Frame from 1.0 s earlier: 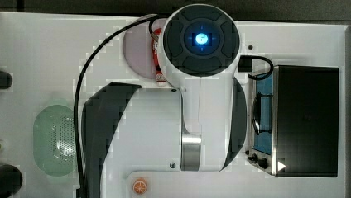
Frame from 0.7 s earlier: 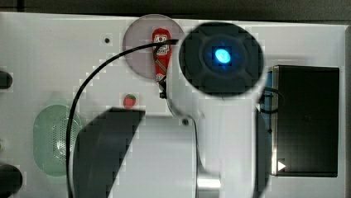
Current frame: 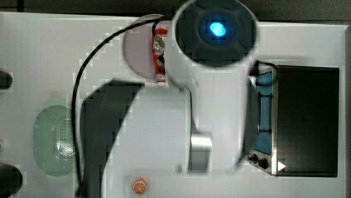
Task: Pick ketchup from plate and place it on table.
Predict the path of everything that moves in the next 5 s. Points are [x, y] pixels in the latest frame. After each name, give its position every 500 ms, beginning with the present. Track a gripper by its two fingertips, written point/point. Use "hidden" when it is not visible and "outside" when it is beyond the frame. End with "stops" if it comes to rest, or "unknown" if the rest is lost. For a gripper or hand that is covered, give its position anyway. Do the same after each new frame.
red ketchup bottle: [161, 55] [161, 55] [161, 55] hidden [161, 55] hidden hidden hidden [183, 68] [195, 105] [185, 121]
gripper: [200, 100]/[172, 73] [185, 86]/[162, 68] [180, 70]/[157, 61] [175, 59]/[152, 56] [173, 62]/[152, 61] [171, 59]/[156, 59] [172, 58]/[156, 56] [174, 54]/[153, 51] [197, 72]/[174, 67] [206, 110]/[188, 103] [194, 125]/[178, 120]

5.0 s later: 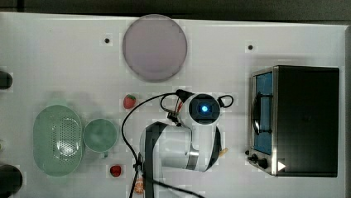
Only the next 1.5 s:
gripper: [194, 125]/[178, 120] [196, 124]/[175, 118] [198, 119]/[174, 109] [206, 114]/[175, 89]

